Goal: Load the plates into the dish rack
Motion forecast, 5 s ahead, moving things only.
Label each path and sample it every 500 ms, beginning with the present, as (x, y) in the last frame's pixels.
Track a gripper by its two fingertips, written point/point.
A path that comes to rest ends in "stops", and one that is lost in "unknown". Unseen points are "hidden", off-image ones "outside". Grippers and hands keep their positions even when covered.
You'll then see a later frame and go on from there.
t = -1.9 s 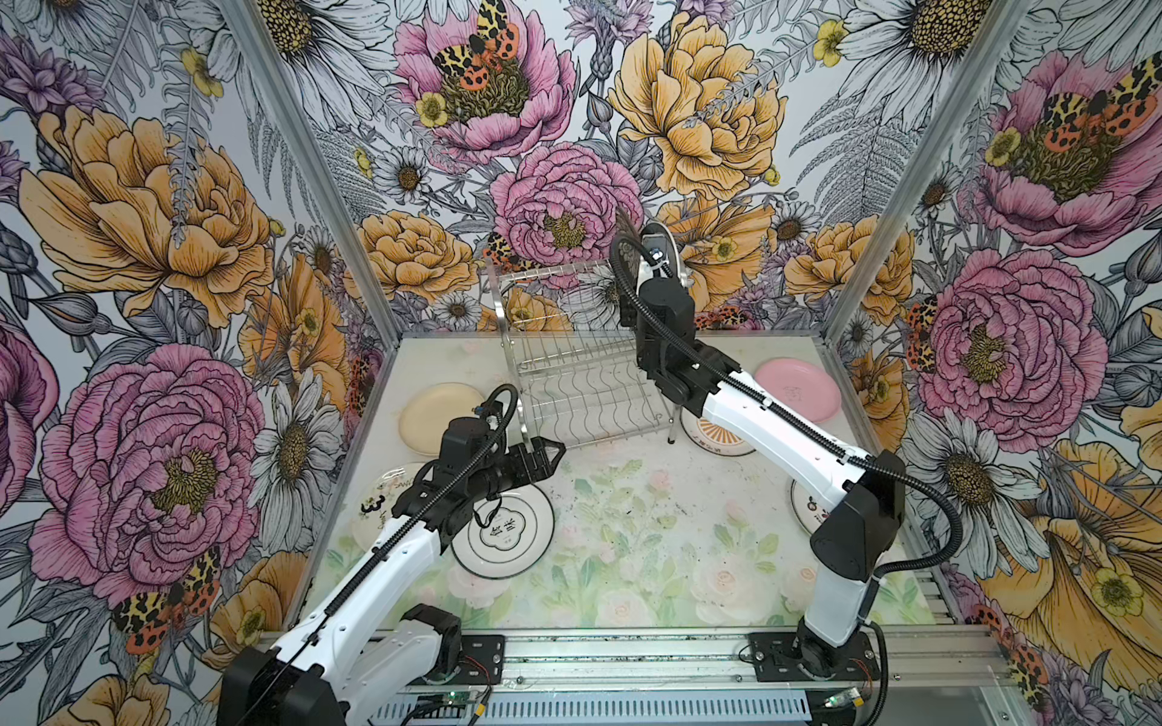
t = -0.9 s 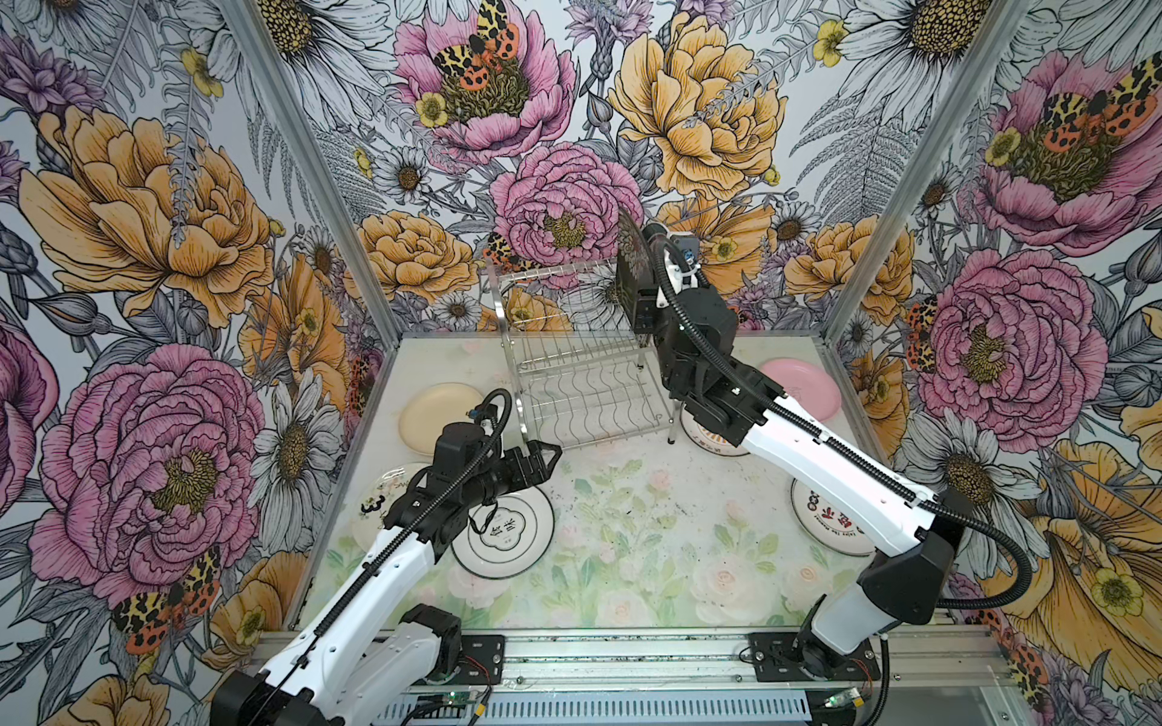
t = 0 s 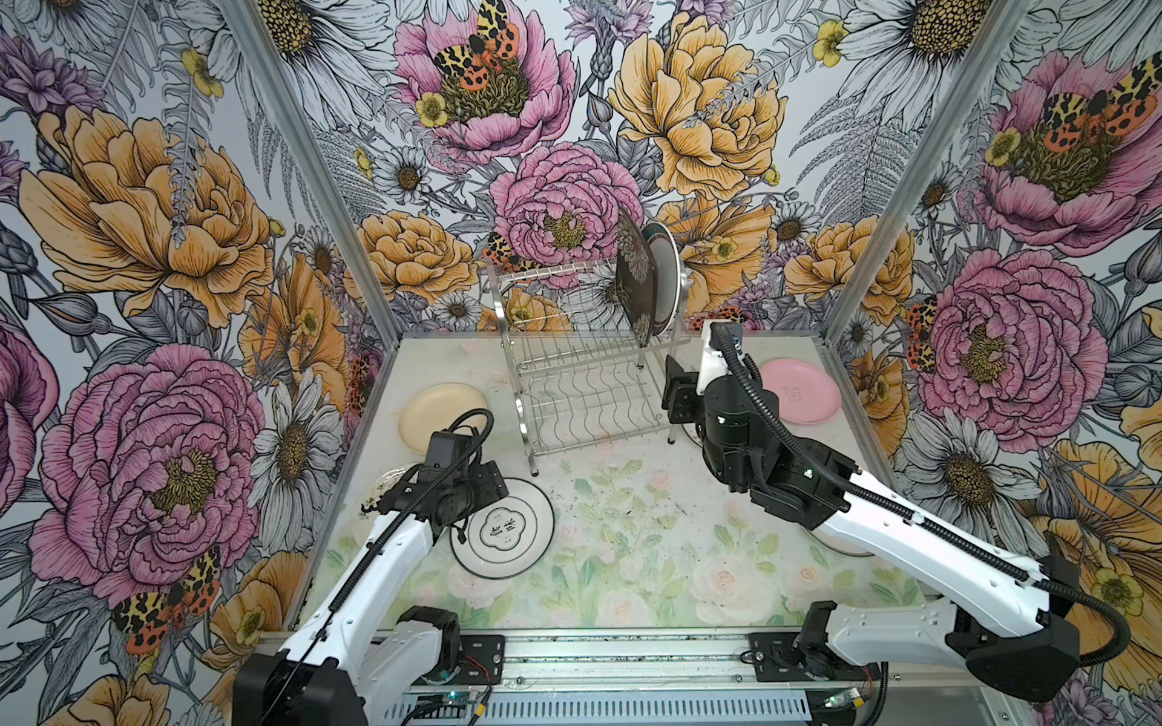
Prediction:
white plate with dark rim and black emblem: (501, 528) (501, 528) (501, 528) (501, 528) (507, 534) (516, 543) (523, 548) (543, 545) (581, 538) (588, 537) (593, 537)
left gripper: (499, 470)/(507, 494) (491, 451)/(498, 470) (489, 454)/(496, 472) (489, 458)/(494, 476) (488, 466)/(496, 485) (487, 476)/(498, 496) (493, 489)/(504, 508) (525, 502)/(531, 520) (566, 505)/(569, 522) (566, 514)/(564, 529) (563, 521)/(554, 535)
right gripper: (668, 363)/(665, 399) (682, 370)/(678, 410) (689, 372)/(685, 412) (695, 373)/(692, 413) (700, 375)/(696, 415) (704, 377)/(700, 418) (707, 379)/(704, 420) (709, 383)/(705, 423) (704, 393)/(702, 432) (687, 433)/(696, 465) (671, 473)/(691, 498)

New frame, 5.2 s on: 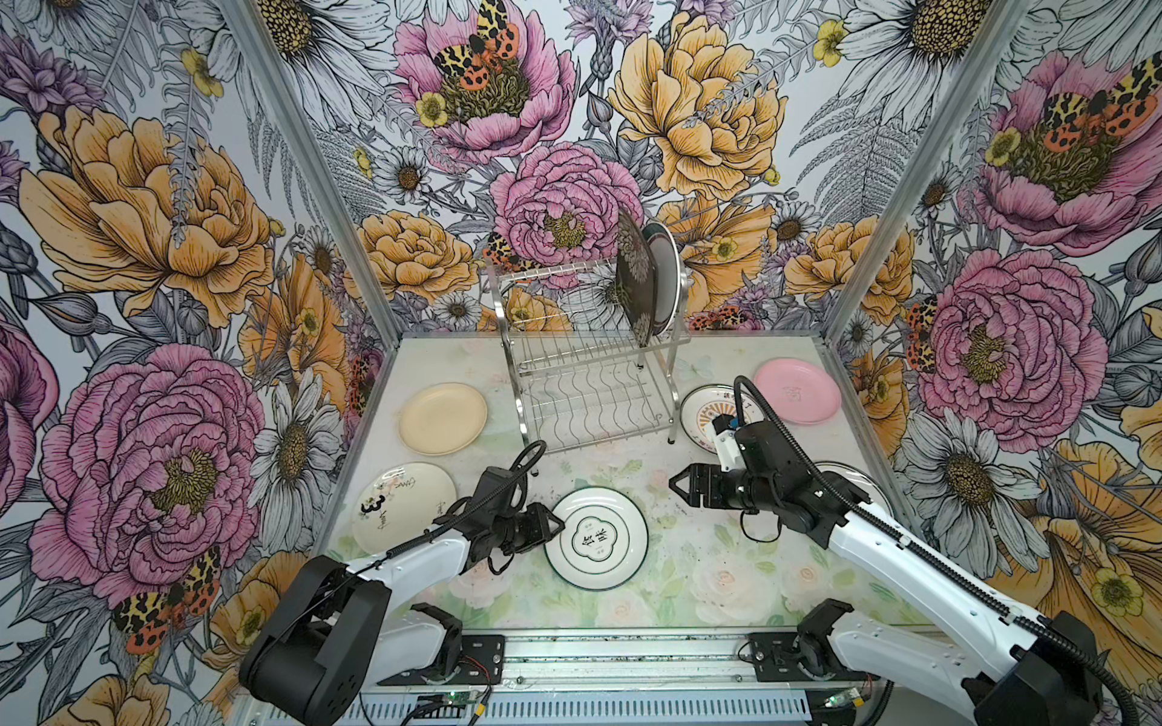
white plate with dark rim and black emblem: (596, 537) (604, 534) (608, 523) (618, 500) (622, 492) (625, 484) (636, 446) (647, 409) (651, 352) (626, 287) (618, 270)
left gripper: (565, 523)/(554, 535) (566, 526)/(557, 537) (568, 515)/(559, 526) (575, 493)/(566, 503) (577, 485)/(568, 494) (579, 479)/(570, 488) (572, 474)/(561, 488) stops
right gripper: (668, 481)/(690, 505) (667, 489)/(688, 509) (663, 488)/(687, 508) (652, 482)/(672, 494) (647, 476)/(668, 487) (645, 468)/(667, 479) (659, 432)/(679, 449) (673, 396)/(690, 418) (677, 346)/(689, 373) (630, 299)/(639, 312) (609, 286)/(620, 289)

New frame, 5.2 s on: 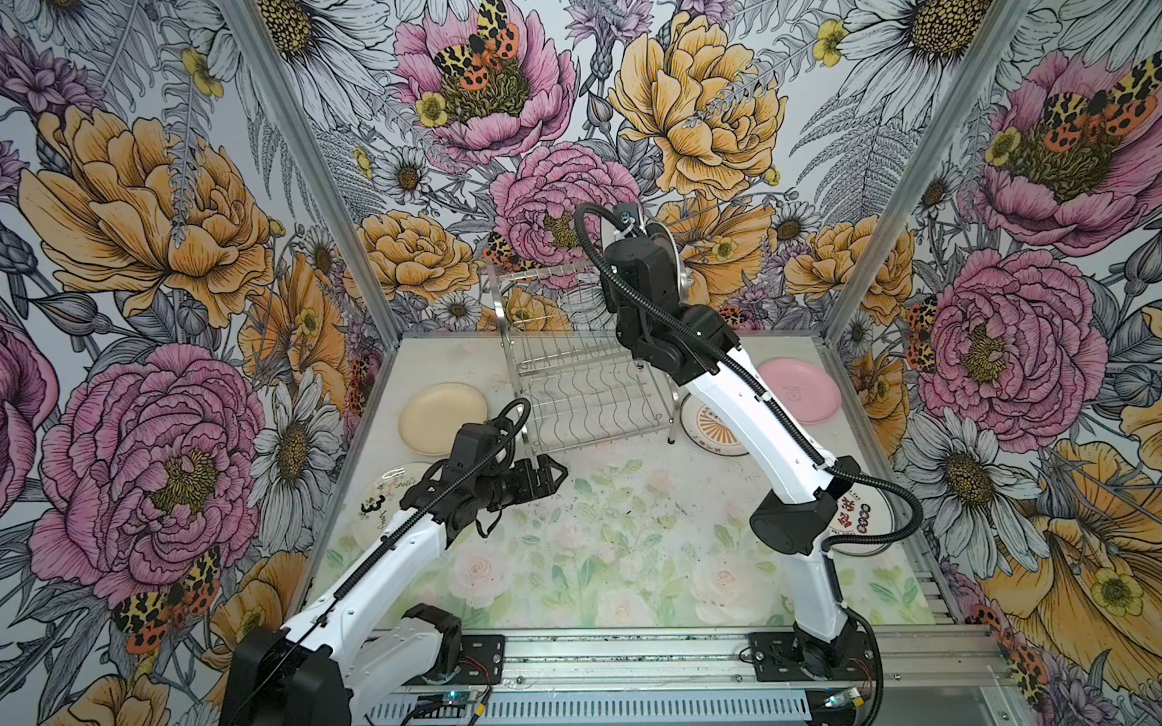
left gripper: (568, 470)/(554, 492) (568, 470)/(554, 492) (568, 470)/(554, 492) (568, 470)/(554, 492) (568, 472)/(553, 494) (566, 474)/(552, 497) (567, 474)/(552, 498) (569, 476)/(555, 501) (575, 476)/(561, 499) (583, 473)/(569, 494) (590, 467)/(577, 489)
right gripper: (608, 283)/(619, 285) (608, 288)/(619, 290) (608, 292)/(619, 294) (608, 294)/(620, 296) (604, 300)/(625, 302) (605, 319)/(627, 323) (641, 366)/(653, 380) (737, 416)/(735, 441) (804, 425)/(791, 447) (844, 432)/(829, 452) (864, 437)/(849, 455)

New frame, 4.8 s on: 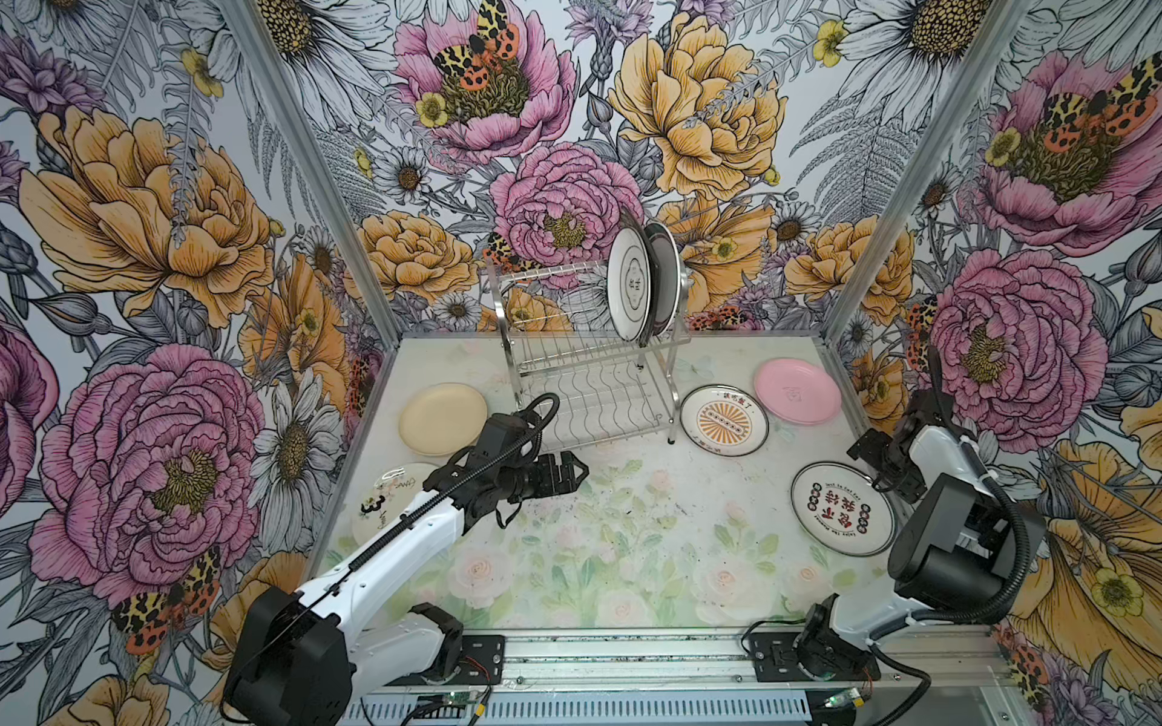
white plate with red characters: (842, 508) (842, 508) (842, 508) (828, 508) (805, 507) (784, 507) (732, 521) (692, 533) (675, 539) (657, 544) (646, 543)
right gripper: (862, 436)/(848, 454) (866, 439)/(852, 457) (870, 443)/(855, 460) (858, 446)/(844, 463) (837, 448)/(822, 465) (814, 444)/(798, 463) (755, 455)/(741, 476) (717, 475)/(704, 496) (707, 491)/(694, 511) (697, 508)/(685, 526) (689, 520)/(678, 535)

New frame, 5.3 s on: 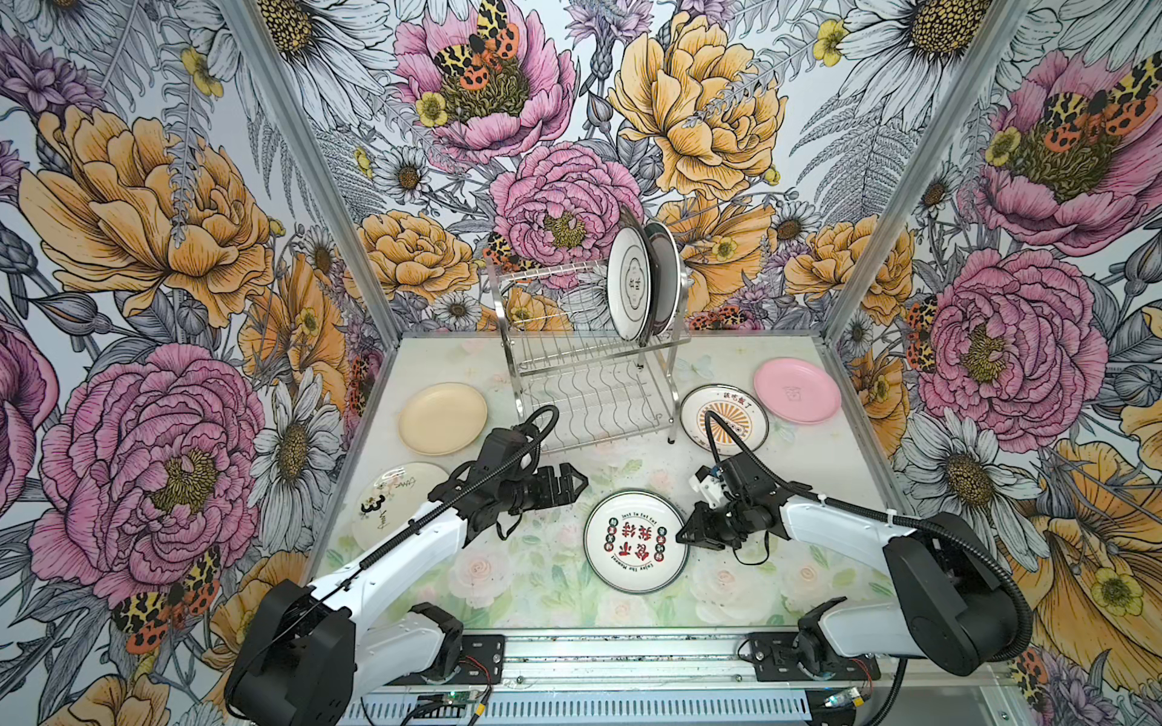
white plate with red characters: (637, 541) (632, 537) (626, 514) (623, 487) (626, 476) (635, 473) (638, 468) (655, 441) (657, 382) (637, 294) (616, 271)
left gripper: (588, 481)/(574, 503) (590, 483)/(574, 503) (596, 486)/(577, 505) (596, 474)/(576, 494) (594, 465)/(577, 484) (602, 462)/(586, 479) (607, 460)/(589, 476) (590, 452)/(570, 476) (580, 454)/(564, 479) (576, 457)/(560, 484) (573, 461)/(558, 488)
right gripper: (685, 526)/(675, 539) (679, 521)/(672, 532) (674, 501)/(668, 510) (669, 479)/(668, 488) (663, 471)/(670, 480) (656, 461)/(668, 471) (658, 456)/(672, 468) (677, 430)/(692, 446) (679, 373)/(689, 398) (646, 304)/(649, 331) (610, 292)/(620, 299)

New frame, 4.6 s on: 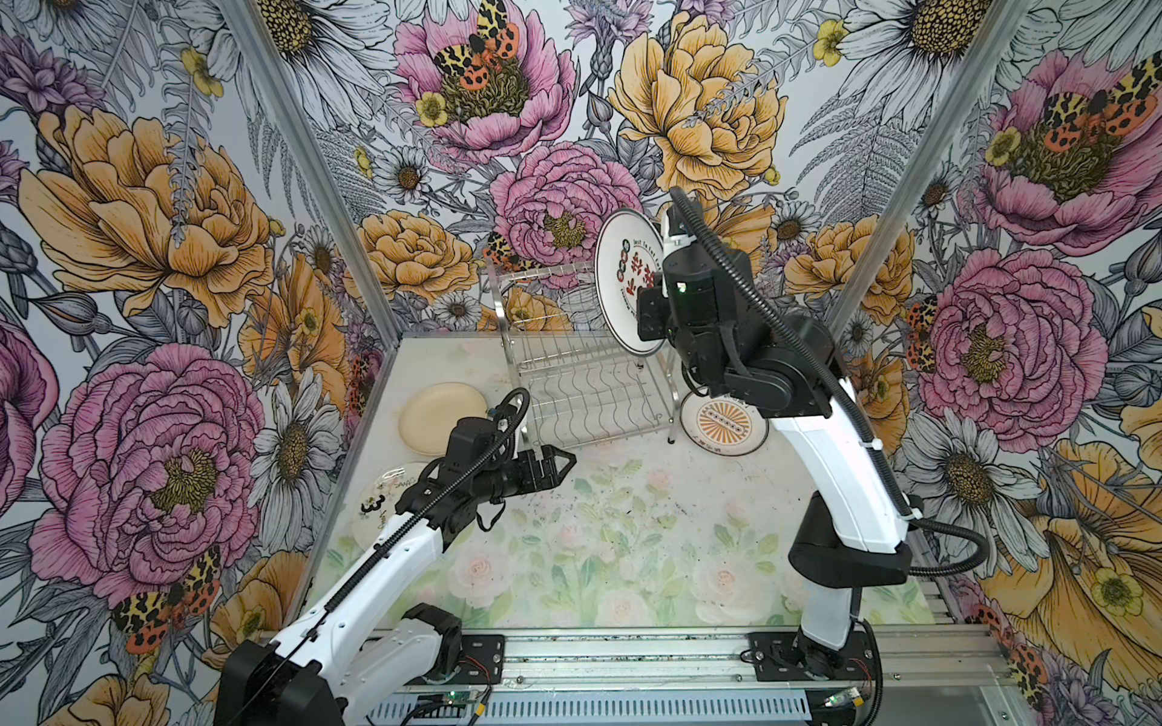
left gripper: (576, 457)/(559, 485) (573, 462)/(558, 489) (572, 466)/(556, 492) (571, 466)/(556, 492) (570, 466)/(556, 492) (570, 465)/(554, 492) (567, 465)/(552, 493) (551, 466)/(540, 492) (502, 460)/(500, 483) (432, 446)/(439, 464) (396, 438)/(402, 453)
right gripper: (641, 294)/(643, 321) (610, 290)/(620, 297) (608, 286)/(619, 289) (603, 289)/(614, 291) (599, 294)/(610, 296) (600, 293)/(615, 295) (600, 297)/(618, 300) (608, 317)/(625, 330) (648, 369)/(653, 401) (678, 415)/(686, 446) (685, 421)/(694, 450)

